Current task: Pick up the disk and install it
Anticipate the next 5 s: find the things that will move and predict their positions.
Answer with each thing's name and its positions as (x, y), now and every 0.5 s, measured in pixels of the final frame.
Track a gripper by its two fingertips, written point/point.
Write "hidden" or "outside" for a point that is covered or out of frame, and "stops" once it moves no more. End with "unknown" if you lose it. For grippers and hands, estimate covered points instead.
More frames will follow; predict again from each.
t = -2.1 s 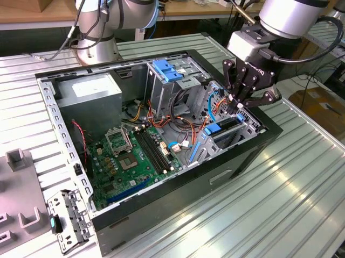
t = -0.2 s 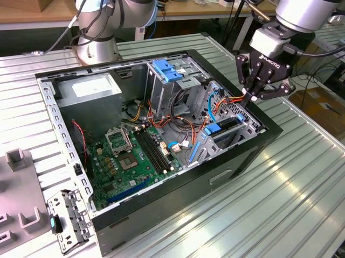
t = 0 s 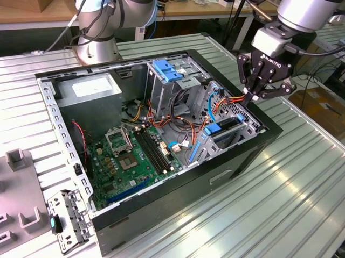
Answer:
gripper: (247, 102)/(247, 102) (250, 100)/(250, 100) (251, 98)/(252, 98) (252, 96)/(252, 96) (253, 94)/(253, 94) stops

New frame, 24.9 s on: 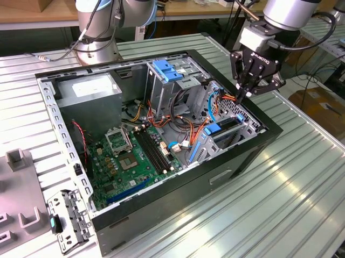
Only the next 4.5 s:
gripper: (240, 98)/(242, 100) (237, 99)/(240, 101) (237, 99)/(239, 101) (236, 100)/(238, 102) (233, 102)/(235, 104) (233, 106)/(235, 108) stops

